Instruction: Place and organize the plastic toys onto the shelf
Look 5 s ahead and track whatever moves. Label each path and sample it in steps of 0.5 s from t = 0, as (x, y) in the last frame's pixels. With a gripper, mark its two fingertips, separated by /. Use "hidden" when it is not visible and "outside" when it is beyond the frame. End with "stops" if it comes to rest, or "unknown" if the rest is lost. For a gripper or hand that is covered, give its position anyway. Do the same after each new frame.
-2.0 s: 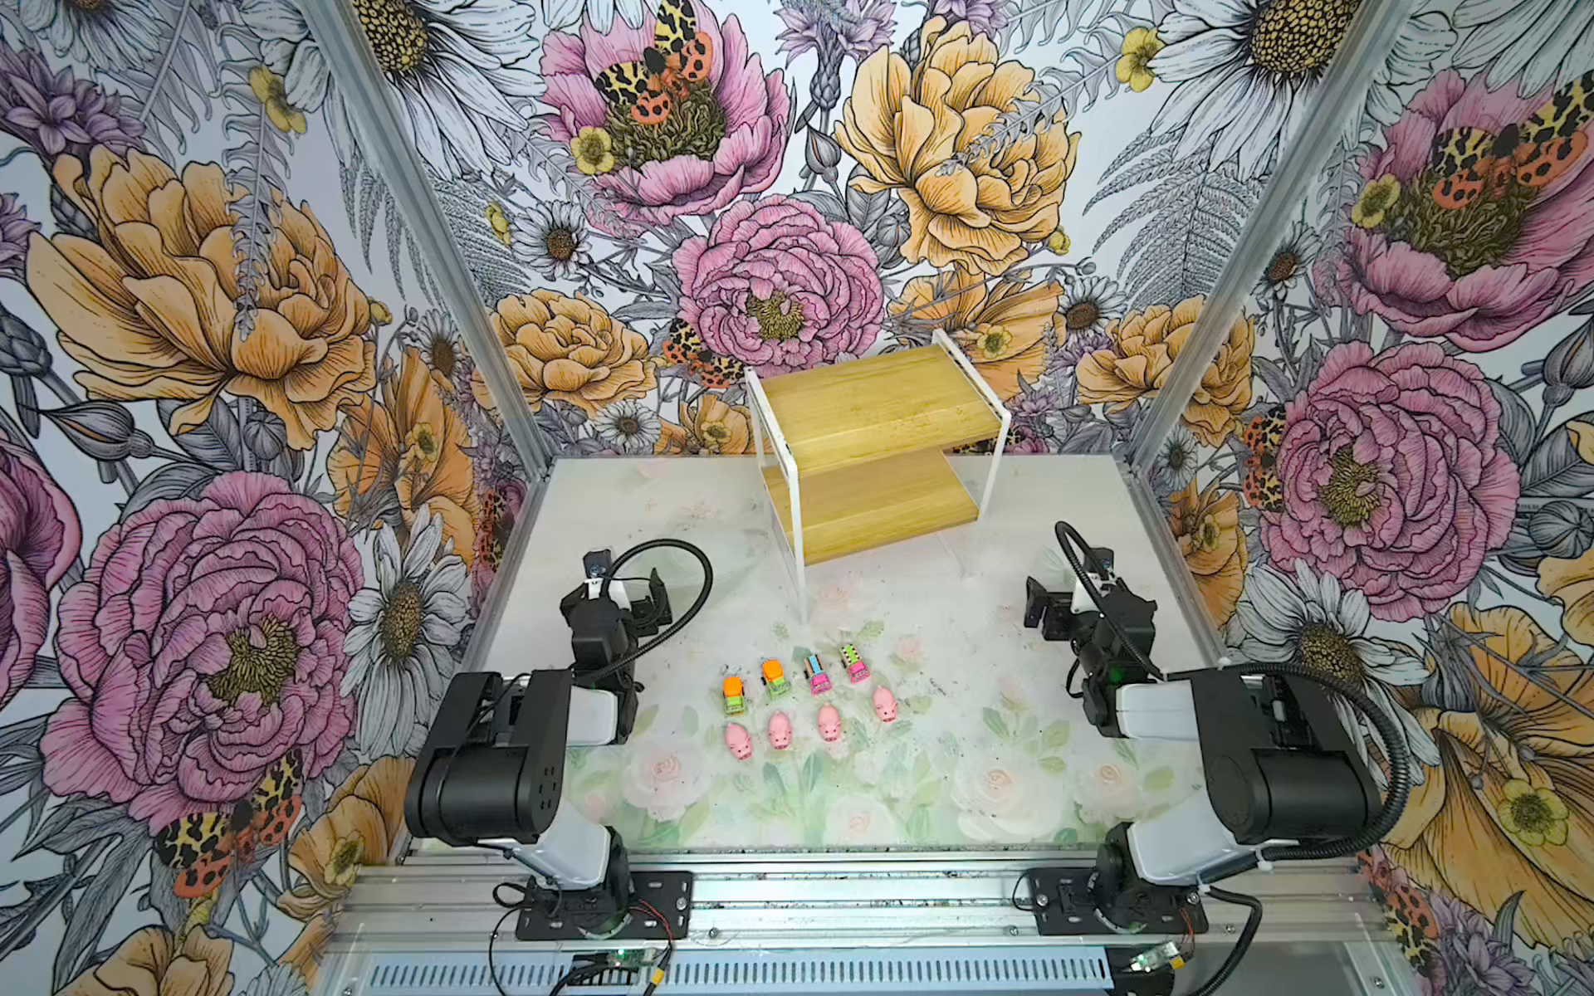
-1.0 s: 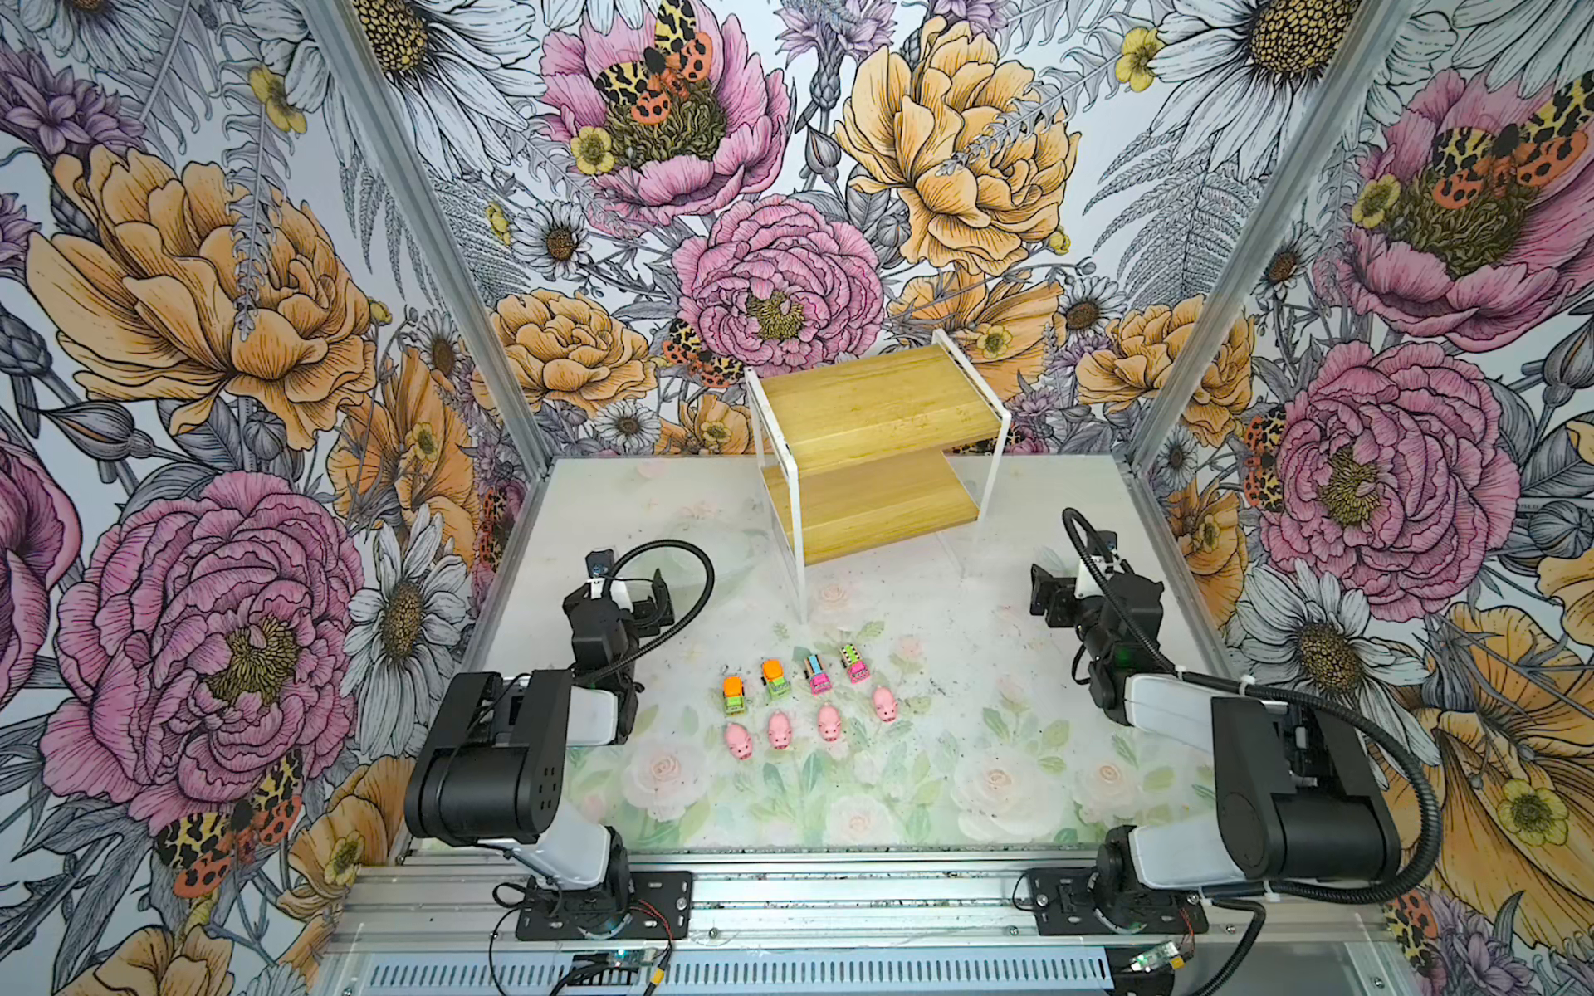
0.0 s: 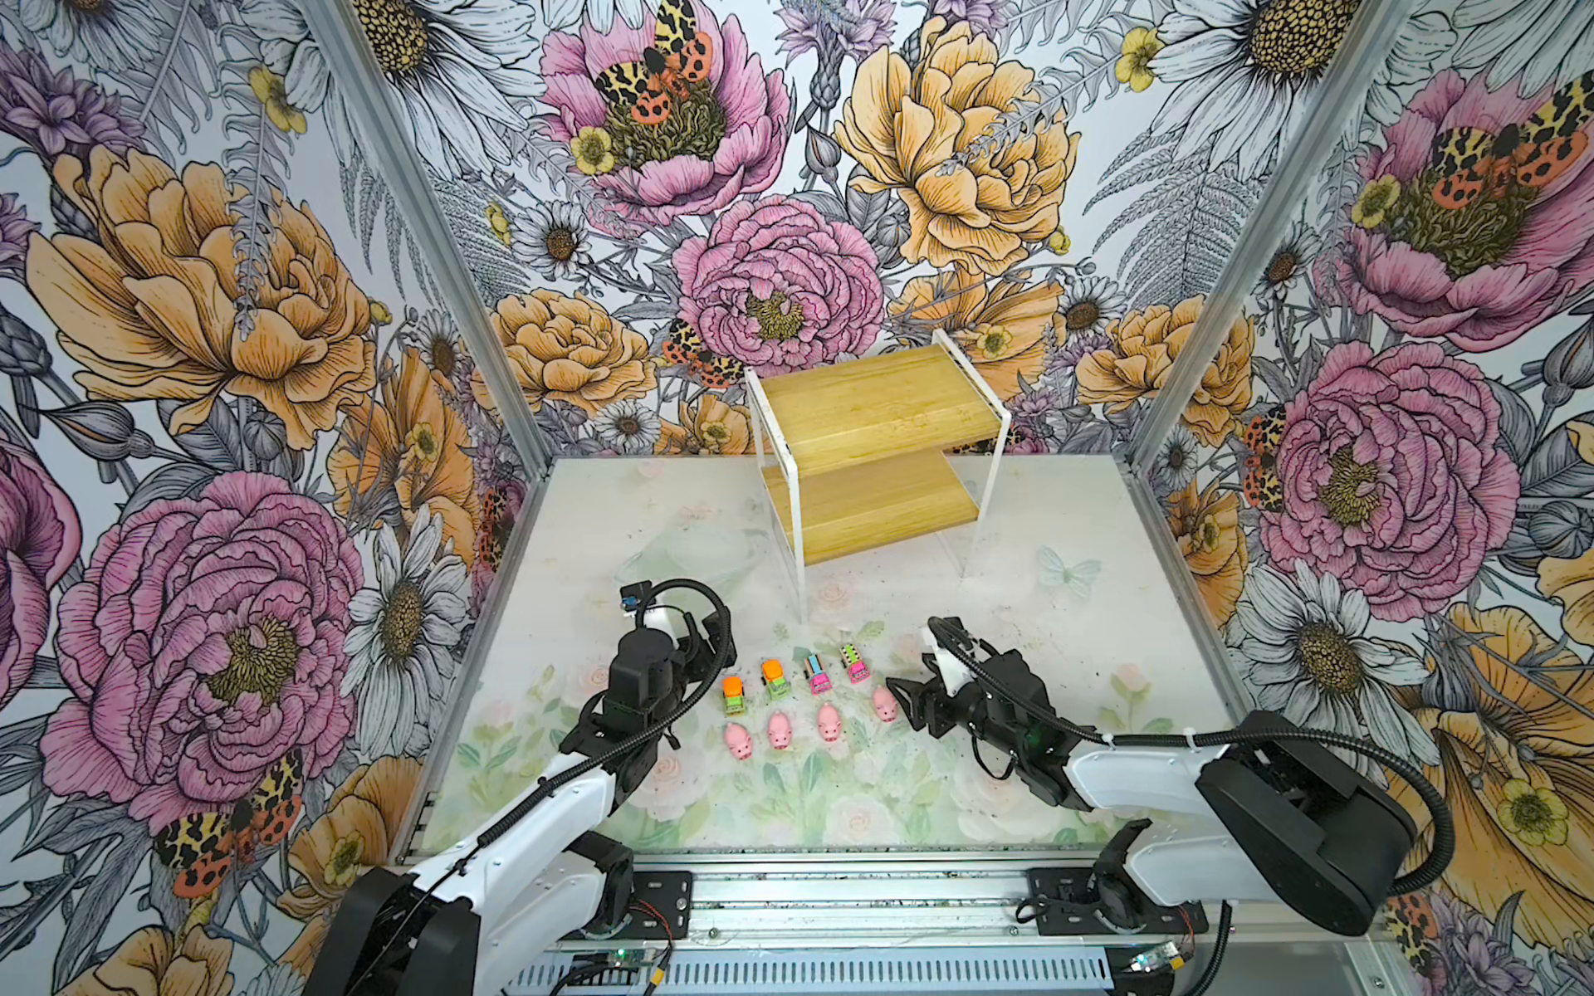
pink toy pig: (884, 705) (884, 705) (884, 705) (884, 703) (887, 700) (889, 697) (892, 692) (902, 662) (944, 553) (941, 505) (939, 498)
right gripper: (887, 680)/(924, 660) (864, 702)/(902, 685) (868, 700)/(905, 685) (871, 708)/(905, 689) (874, 706)/(902, 690) (877, 702)/(899, 689) (882, 697)/(902, 685) (892, 670)/(914, 655) (932, 560)/(956, 550) (929, 510)/(954, 503) (926, 503)/(951, 496)

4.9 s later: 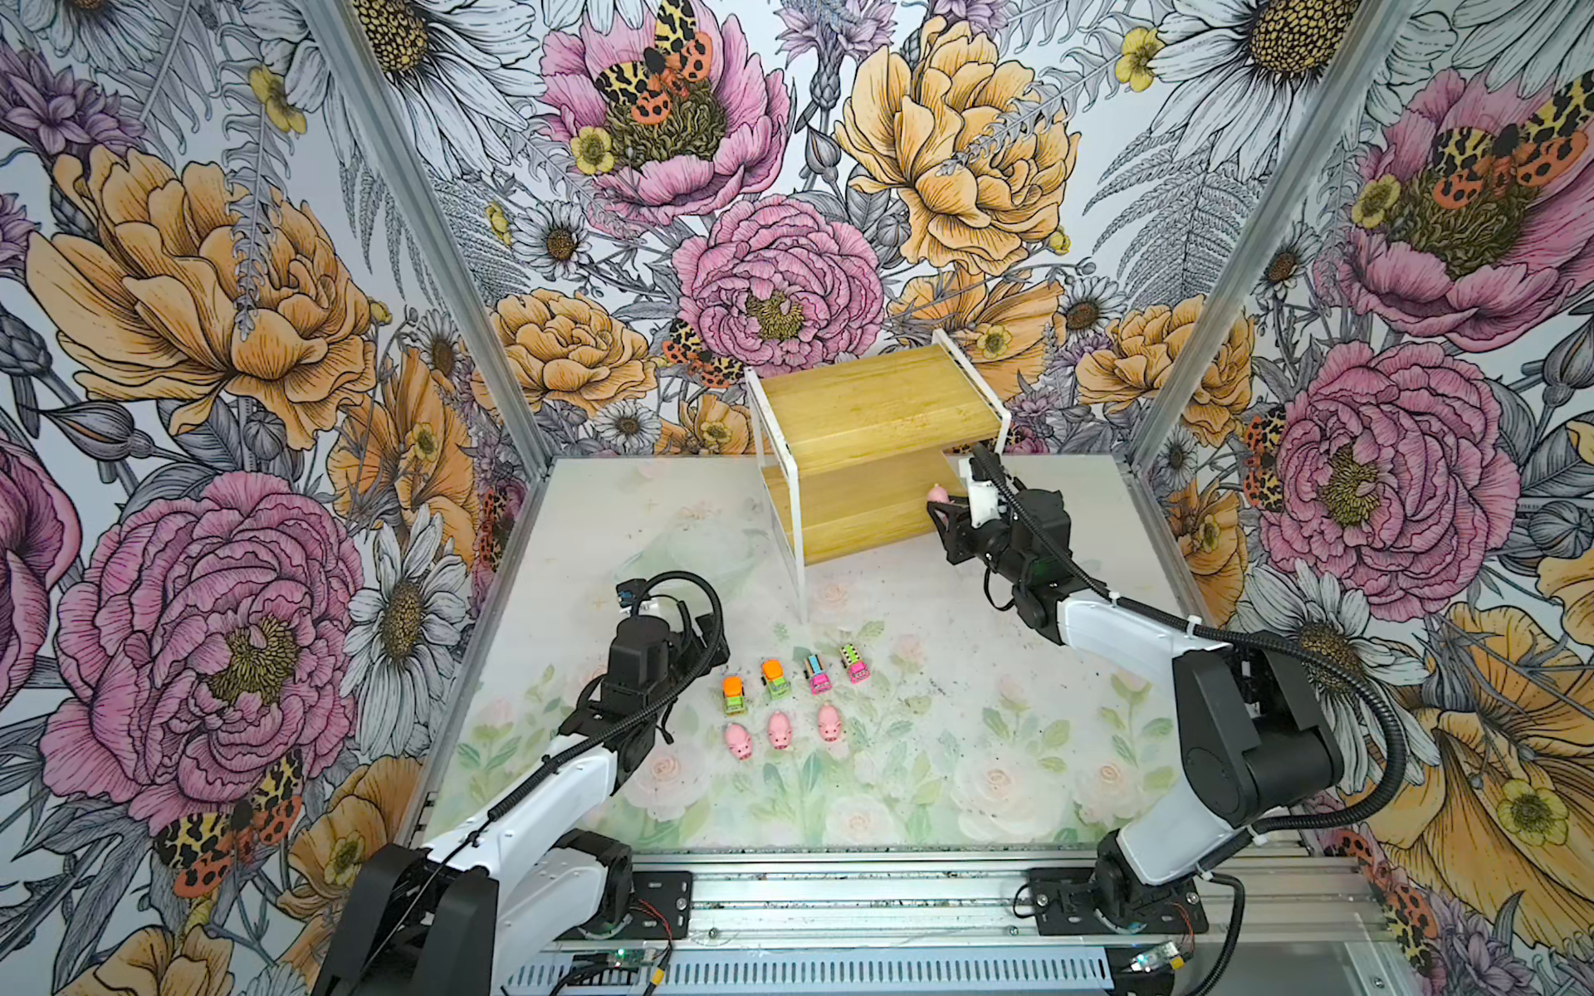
pink toy pig: (829, 725) (829, 725) (829, 725) (829, 725) (829, 725) (829, 725) (829, 725) (827, 723) (838, 704) (878, 632) (901, 554)
right gripper: (927, 503)/(951, 496) (924, 505)/(951, 498) (919, 505)/(956, 496) (912, 577)/(949, 558) (875, 672)/(908, 647) (834, 742)/(862, 712) (812, 732)/(844, 712) (814, 730)/(840, 712) (827, 712)/(850, 696) (865, 640)/(889, 625) (888, 560)/(911, 546)

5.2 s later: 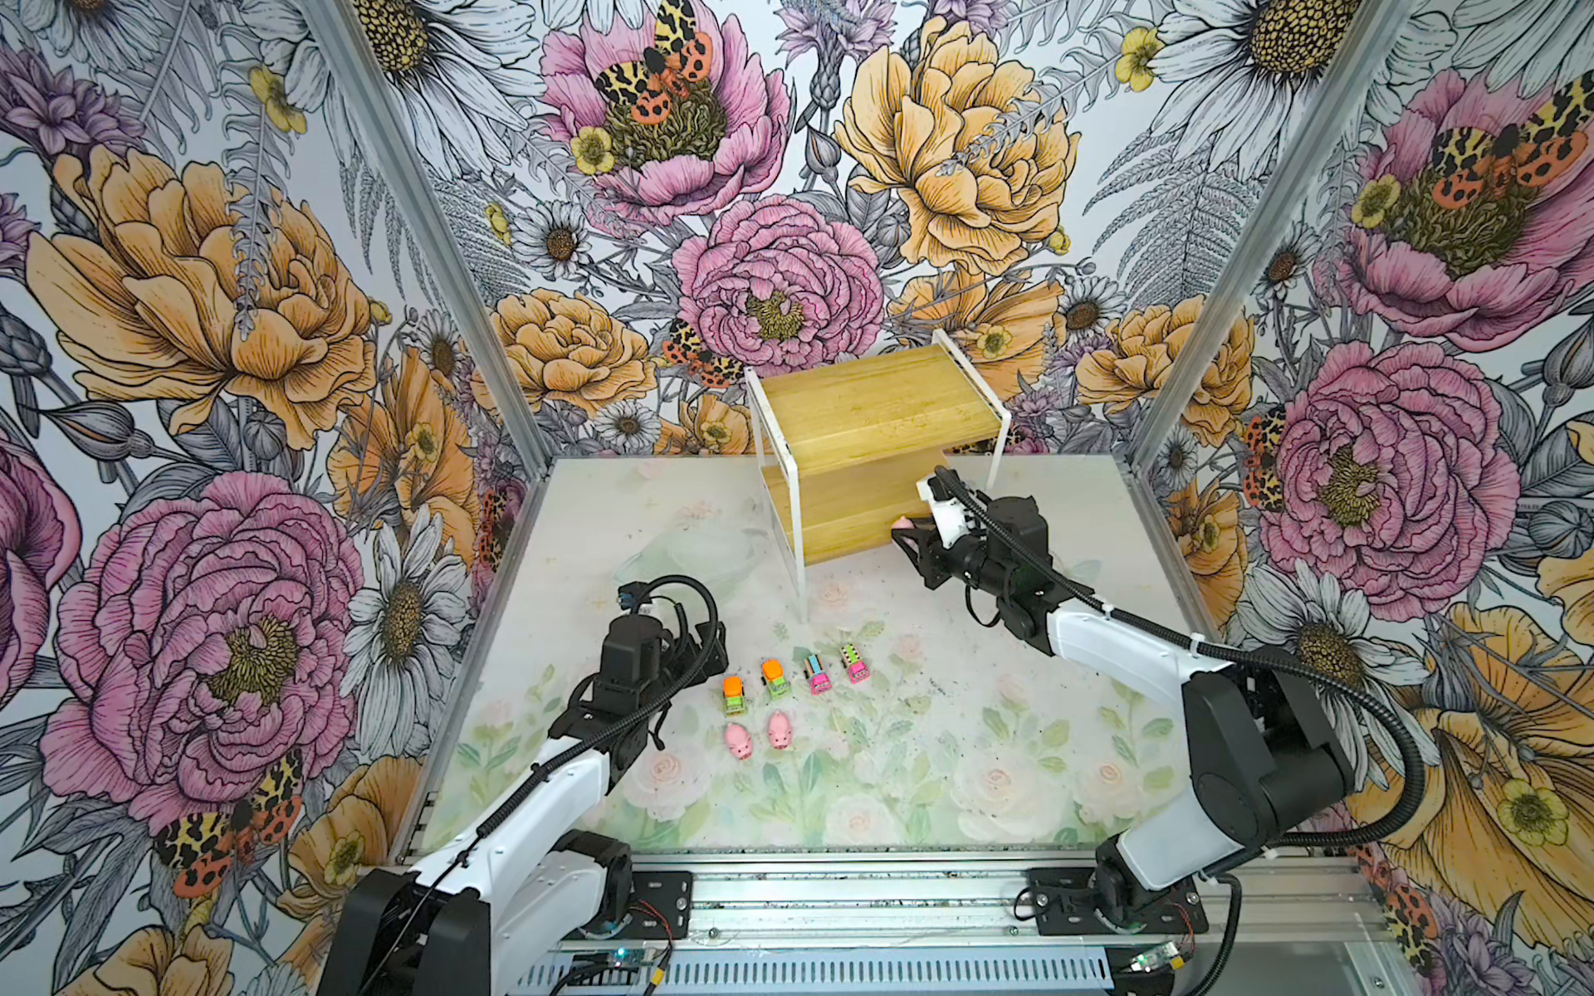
right gripper: (892, 533)/(914, 520) (892, 518)/(917, 508) (891, 512)/(915, 500) (888, 513)/(915, 498) (882, 556)/(911, 535) (871, 642)/(898, 615) (859, 726)/(883, 693) (814, 767)/(835, 733) (773, 755)/(796, 724) (769, 748)/(794, 719) (768, 743)/(790, 717)

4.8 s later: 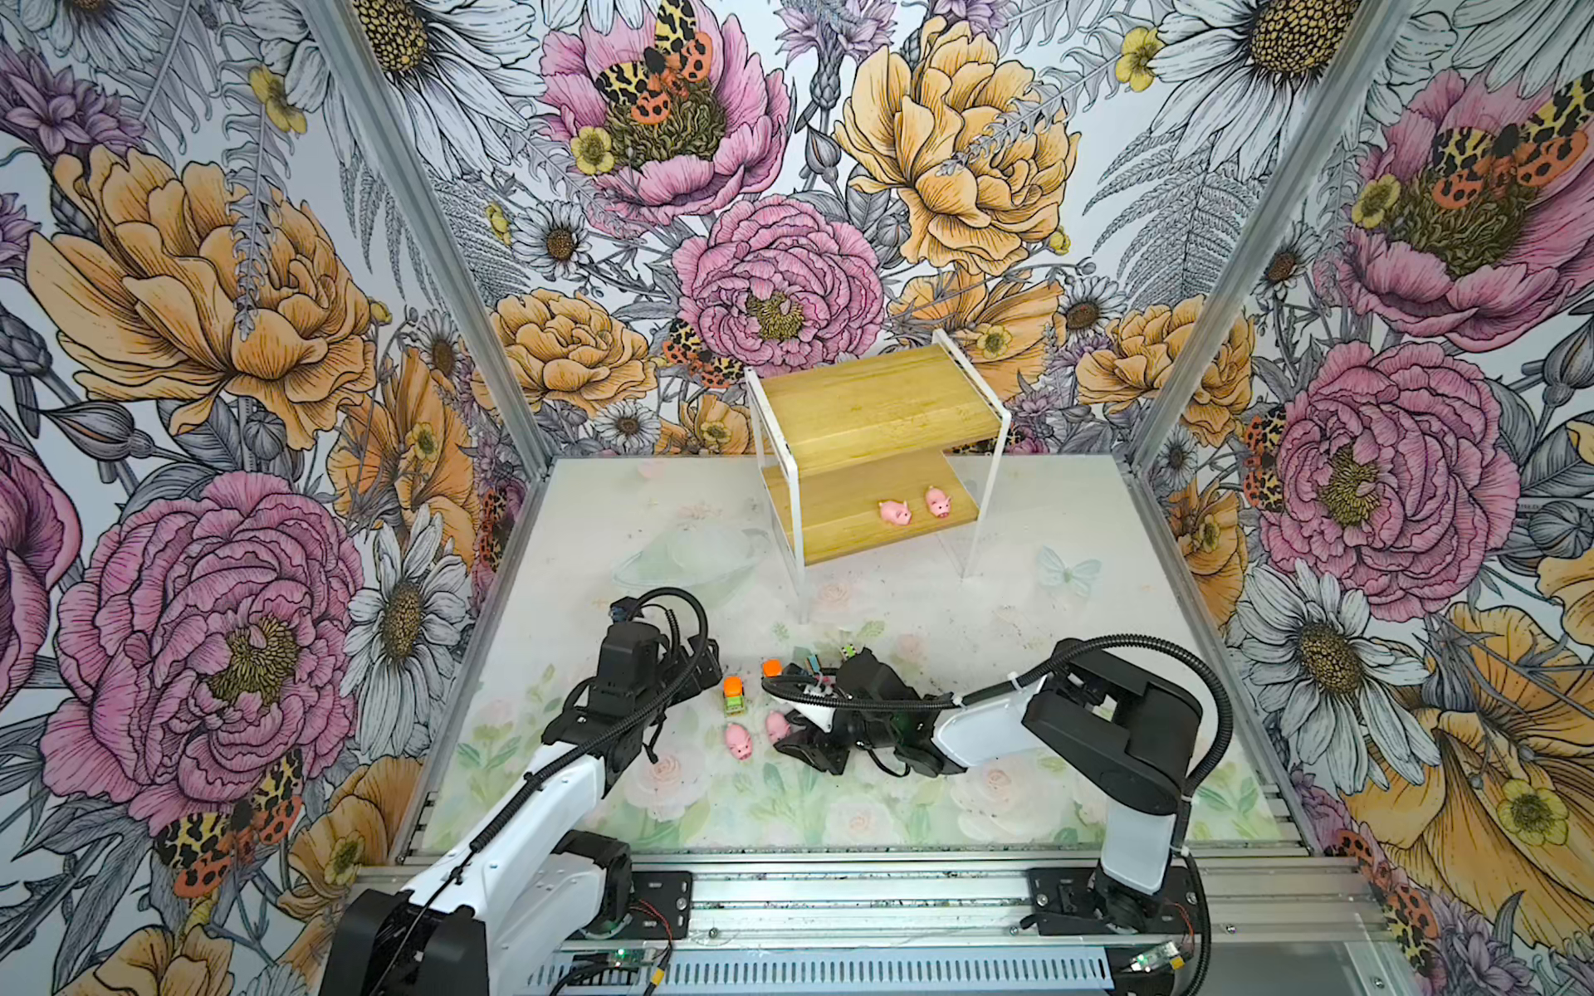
pink toy pig: (780, 730) (777, 727) (787, 727) (821, 670) (862, 551) (862, 532) (864, 520) stops
right gripper: (772, 745)/(792, 717) (763, 742)/(788, 717) (774, 739)/(797, 717) (808, 680)/(831, 661) (847, 561)/(874, 544) (849, 540)/(874, 525) (849, 528)/(874, 513) (847, 523)/(874, 508) (844, 523)/(877, 508) (848, 537)/(883, 518) (849, 590)/(889, 568)

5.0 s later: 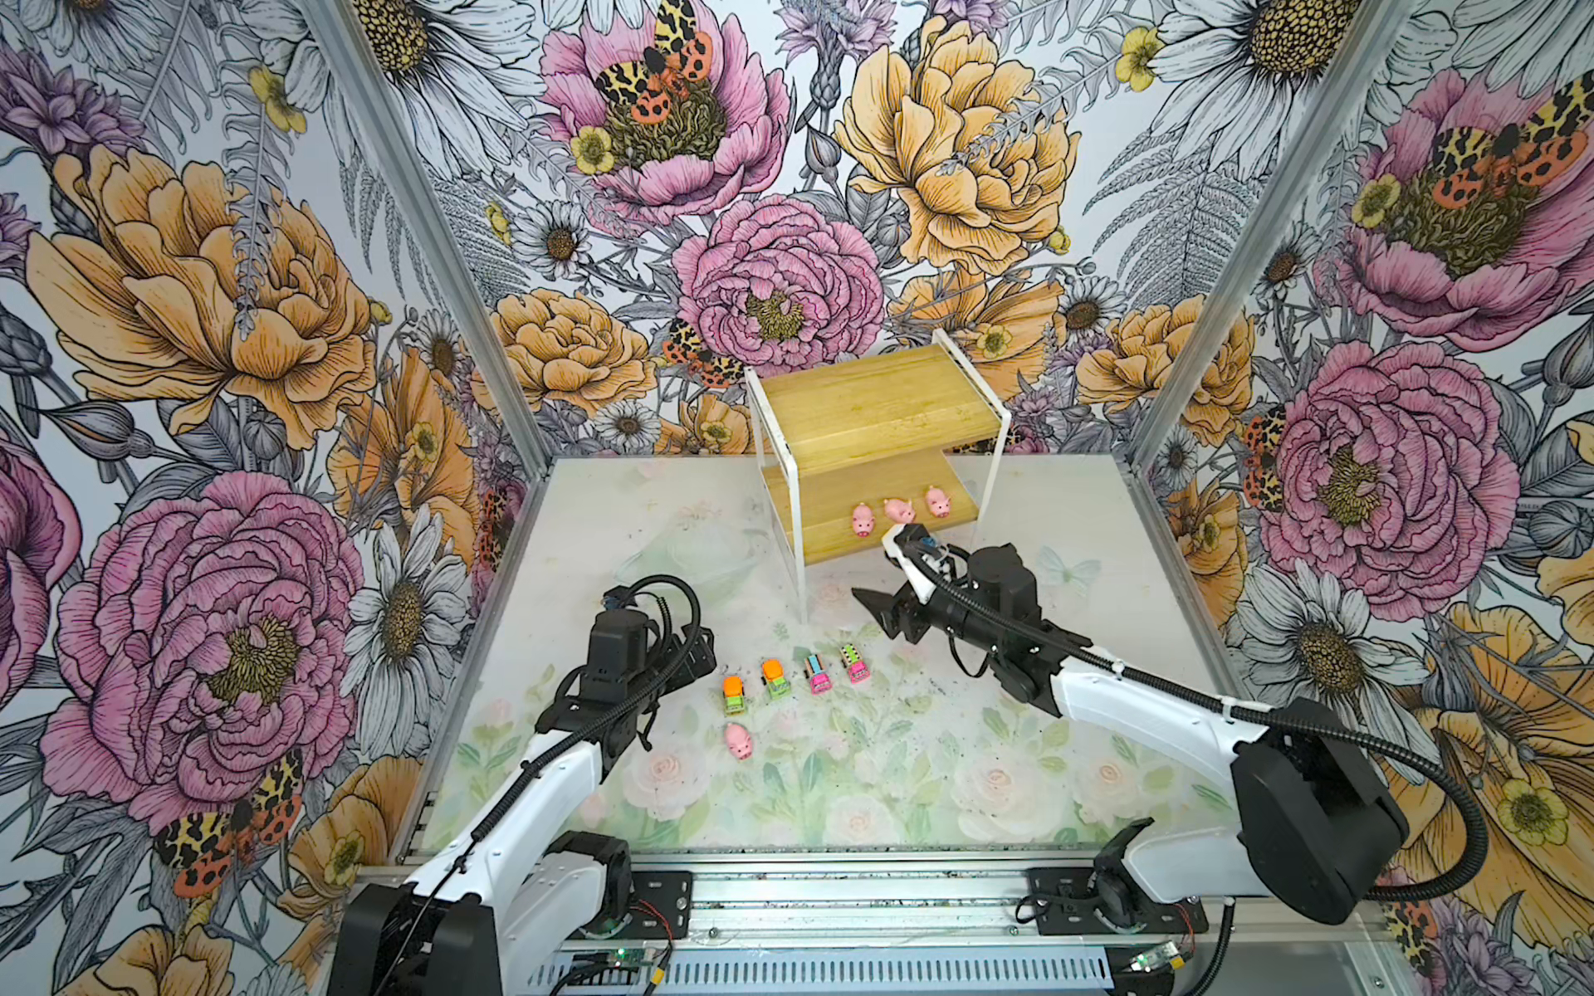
pink toy pig: (737, 740) (737, 740) (737, 740) (737, 740) (737, 740) (737, 740) (740, 739) (755, 738) (770, 737) (819, 619) (827, 557)
right gripper: (849, 590)/(889, 568) (824, 754)/(852, 723) (788, 781)/(810, 747) (756, 773)/(778, 739) (742, 765)/(765, 731) (731, 758)/(756, 727) (731, 754)/(755, 727) (748, 753)/(768, 728) (765, 752)/(782, 730) (810, 632)/(832, 615) (815, 568)/(839, 554)

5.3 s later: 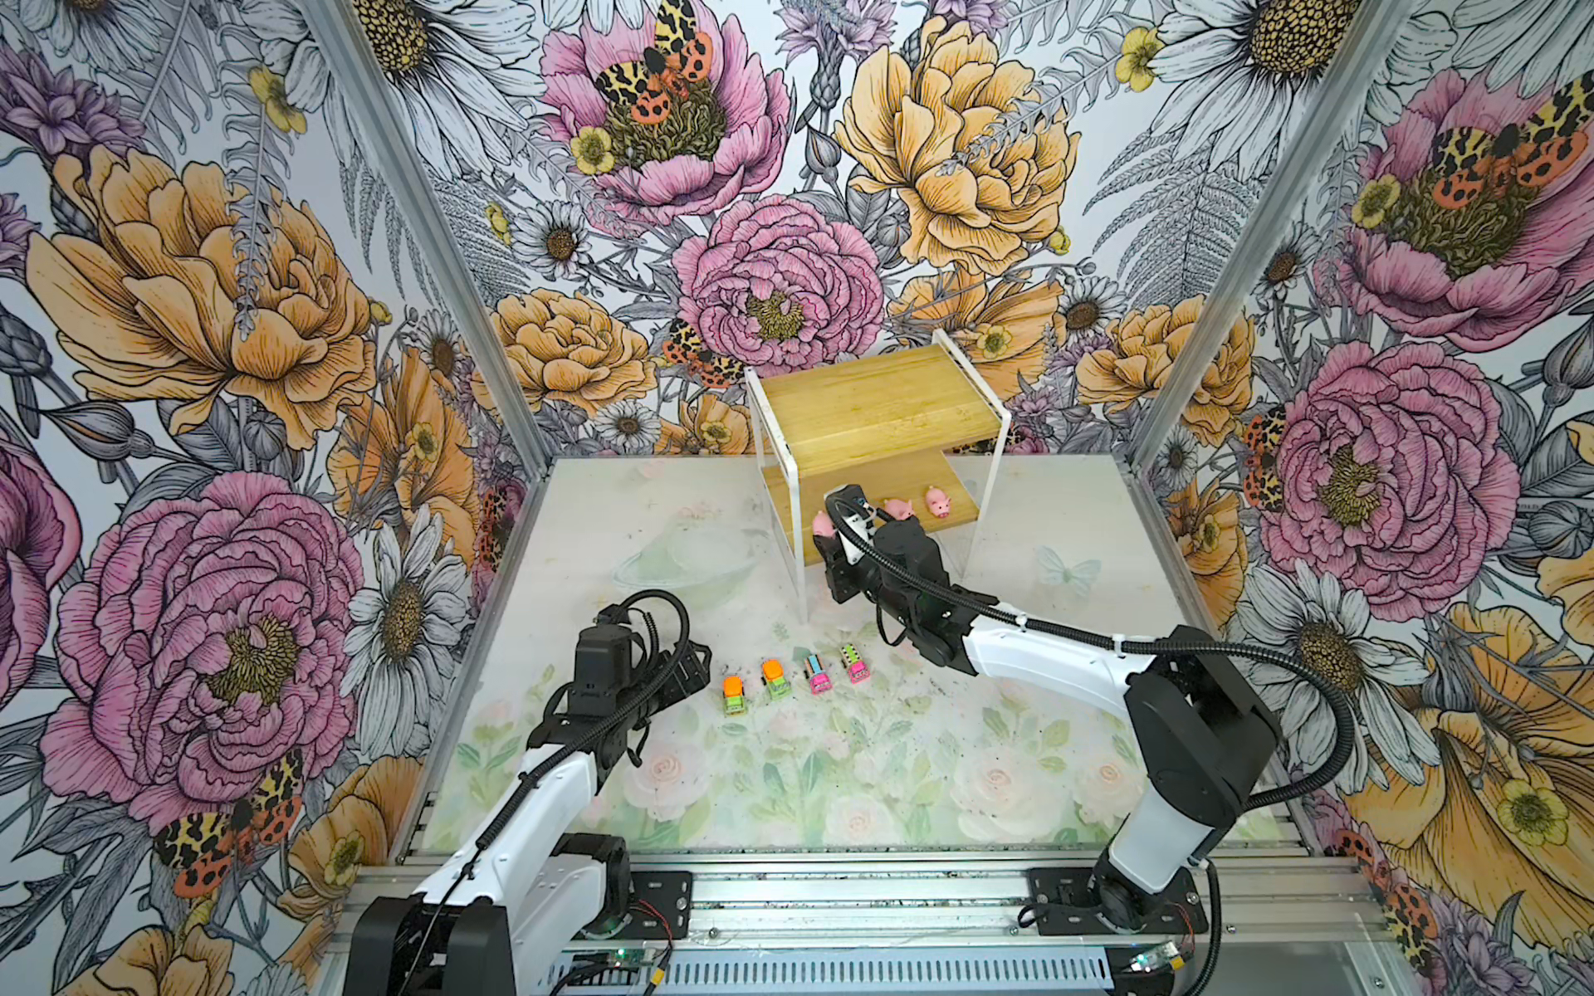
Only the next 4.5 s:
pink and green toy truck: (852, 660) (852, 660) (852, 660) (852, 660) (852, 660) (852, 660) (852, 660) (852, 660) (852, 660) (868, 627)
right gripper: (812, 538)/(837, 525) (809, 535)/(834, 523) (805, 535)/(833, 522) (805, 541)/(836, 526) (828, 586)/(863, 570) (858, 677)/(893, 659) (838, 672)/(873, 656) (832, 668)/(867, 653) (836, 665)/(863, 652) (850, 630)/(876, 616)

